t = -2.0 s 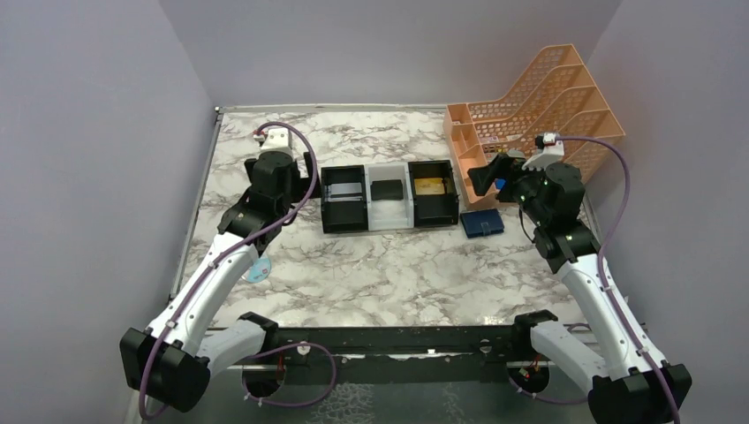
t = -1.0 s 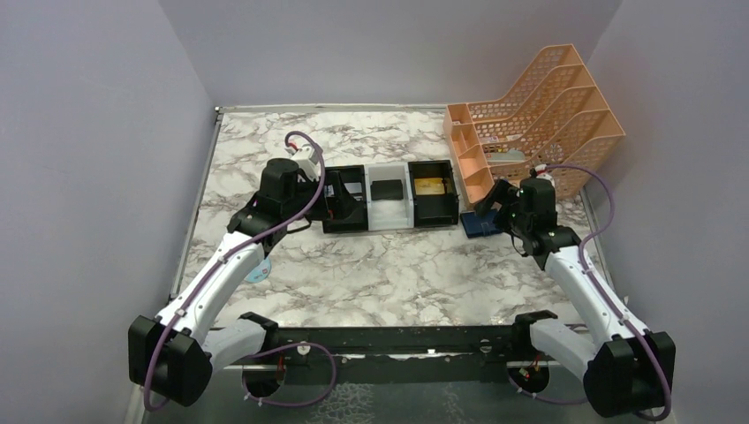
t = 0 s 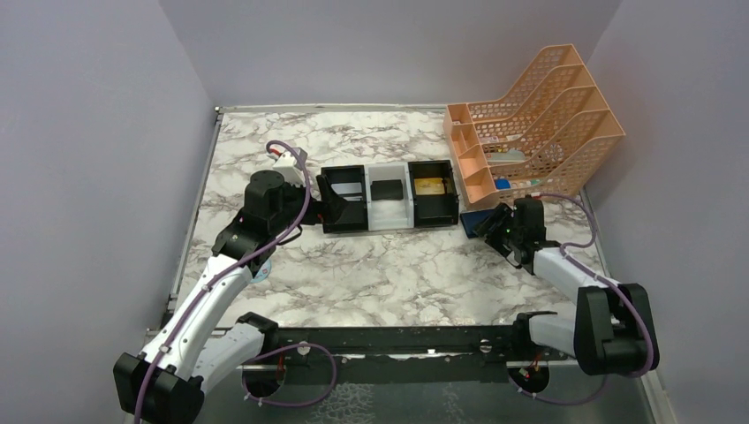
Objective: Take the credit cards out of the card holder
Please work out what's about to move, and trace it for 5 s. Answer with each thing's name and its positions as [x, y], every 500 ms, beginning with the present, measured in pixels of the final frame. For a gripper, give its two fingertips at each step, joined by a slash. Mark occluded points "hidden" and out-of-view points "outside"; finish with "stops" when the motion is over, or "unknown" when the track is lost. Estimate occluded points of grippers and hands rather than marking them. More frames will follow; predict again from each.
blue card holder: [482, 223] [480, 218] [479, 218] [481, 220] [481, 221] [488, 217] [477, 219] [437, 254] [416, 277] stops
robot's left gripper: [318, 200]/[347, 201] [316, 201]/[345, 202] [316, 201]/[345, 202] [316, 201]/[345, 201] [316, 201]/[345, 202] [320, 204]/[348, 204] [336, 210]/[361, 213] [360, 234]/[381, 237] [378, 274]/[399, 274] [397, 278]/[413, 277] [404, 274]/[407, 274]
robot's right gripper: [474, 228]/[488, 240] [474, 225]/[483, 232] [481, 222]/[492, 233] [485, 229]/[488, 233] [488, 230]/[490, 232] [496, 223]/[498, 224] [489, 221]/[491, 222] [449, 253]/[450, 253] [428, 274]/[429, 275] [426, 278]/[429, 279] [422, 274]/[429, 277]

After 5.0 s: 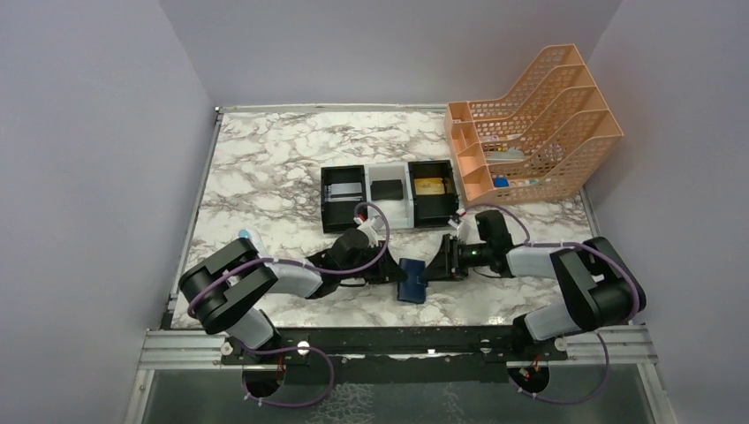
blue card holder: [412, 281] [380, 257] [380, 275] [403, 284] [405, 282] stops
robot's left gripper: [404, 275]/[407, 275] [383, 251]/[385, 252] [381, 264]/[383, 265] [396, 266]/[422, 277] [361, 258]/[389, 265] [379, 263]/[399, 270] [393, 268]/[408, 276] [396, 270]/[401, 273] [393, 269]/[397, 271] [379, 266]/[393, 272] [373, 274]/[380, 277]
robot's right gripper: [422, 274]/[429, 277] [433, 250]/[447, 254] [448, 241]/[465, 249] [457, 240]/[475, 249] [429, 269]/[440, 275] [418, 276]/[424, 281] [416, 271]/[419, 273] stops

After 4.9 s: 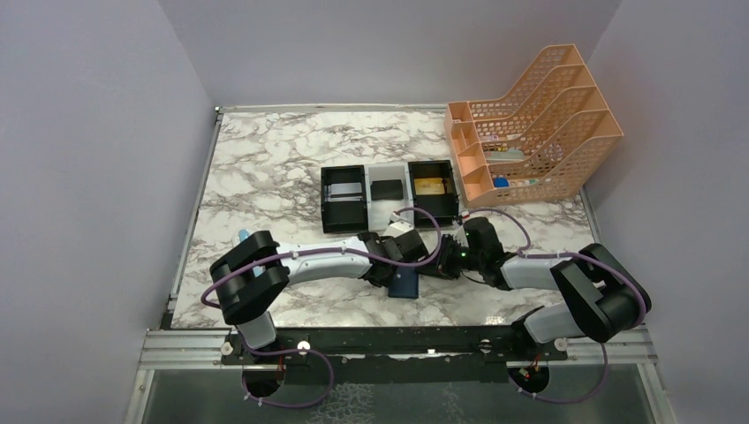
robot's left gripper: [373, 273]/[381, 277] [382, 272]/[382, 272] [394, 257]/[394, 258] [403, 257]/[403, 257] [360, 270]/[361, 270] [361, 271]/[362, 271] [362, 272]/[363, 272] [362, 273]/[363, 273] [365, 274]/[366, 274] [368, 274]/[369, 274] [373, 276]/[374, 276]
robot's right gripper: [418, 268]/[421, 269] [417, 264]/[424, 268] [427, 241]/[448, 248] [432, 243]/[453, 249] [417, 258]/[428, 261] [414, 254]/[423, 256] [413, 265]/[420, 267] [413, 266]/[421, 269] [408, 267]/[414, 270] [403, 264]/[409, 267] [386, 270]/[394, 274]

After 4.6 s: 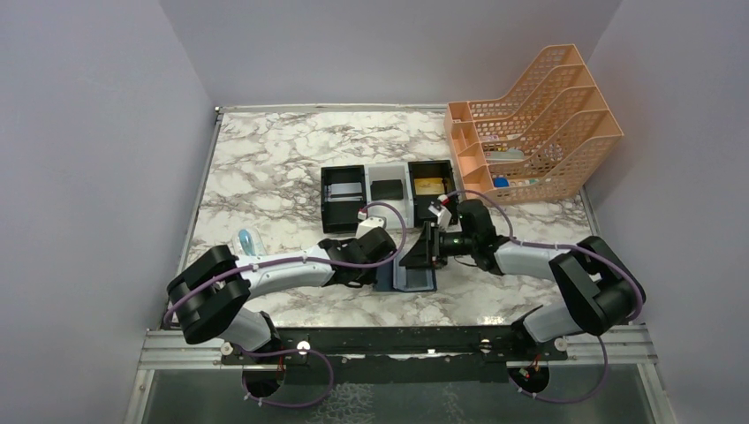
robot's right gripper: [400, 263]/[405, 266] [386, 270]/[395, 274] [412, 242]/[428, 244] [424, 263]/[435, 265] [421, 264]/[431, 266] [423, 264]/[434, 266] [415, 264]/[425, 266] [410, 261]/[421, 264] [421, 264]/[434, 266] [419, 265]/[429, 266] [417, 265]/[426, 265]

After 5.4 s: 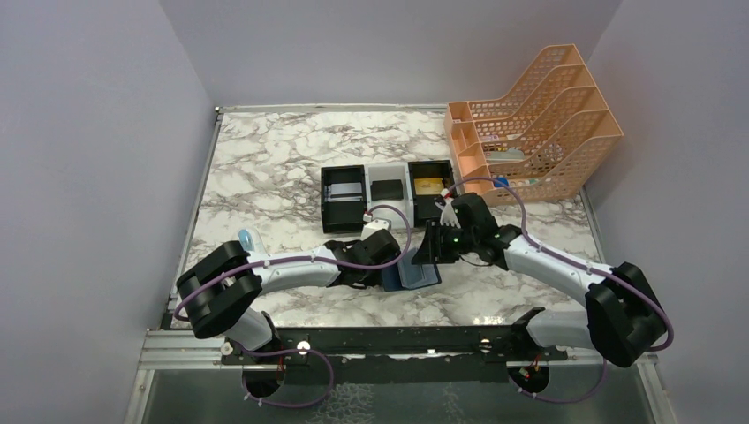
robot's left gripper: [374, 276]/[375, 276] [374, 276]/[375, 276] [376, 276]/[376, 276] [376, 276]/[377, 276] [372, 276]/[376, 277] [366, 258]/[383, 261] [386, 261]/[398, 263] [390, 276]/[394, 276] stops
robot's right gripper: [413, 261]/[421, 261] [413, 265]/[423, 264] [409, 269]/[416, 267] [399, 266]/[407, 266] [392, 264]/[401, 266] [400, 257]/[405, 258] [402, 270]/[407, 270] [411, 261]/[417, 261] [409, 278]/[413, 278] [413, 271]/[419, 270] [410, 270]/[415, 269]

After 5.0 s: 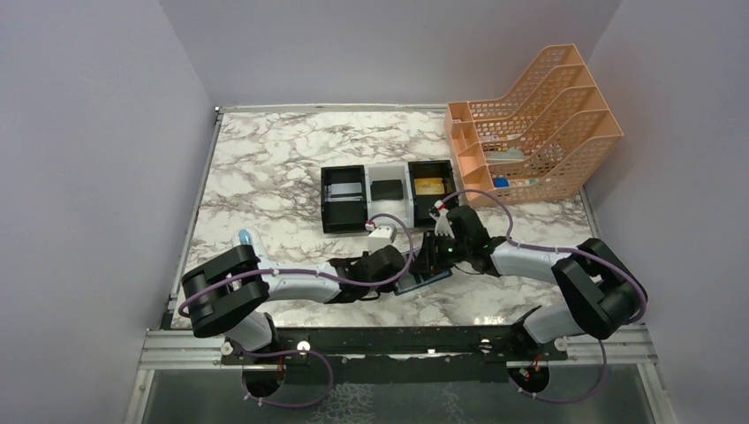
blue card holder: [419, 268] [420, 268] [415, 270] [411, 272] [411, 273] [411, 273] [411, 273] [400, 274] stops
black credit card: [429, 265] [431, 265] [428, 266] [428, 268] [428, 268] [429, 266] [429, 264] [429, 253] [427, 236] [408, 206] hidden
robot's left gripper: [394, 278]/[395, 278] [393, 278]/[394, 278] [393, 277]/[394, 277] [384, 270]/[401, 272] [398, 278]/[404, 278] [399, 276]/[401, 276] [399, 276]/[401, 276] [388, 277]/[394, 277] [359, 251]/[387, 254] [298, 230]/[333, 224] [278, 225]/[314, 218]
robot's right gripper: [410, 269]/[415, 269] [416, 273]/[417, 274] [420, 271]/[421, 271] [422, 275]/[422, 275] [421, 275]/[422, 275] [417, 273]/[420, 273] [414, 270]/[415, 270] [426, 253]/[427, 253] [435, 236]/[436, 236] [408, 210]/[409, 209] [393, 187]/[394, 185]

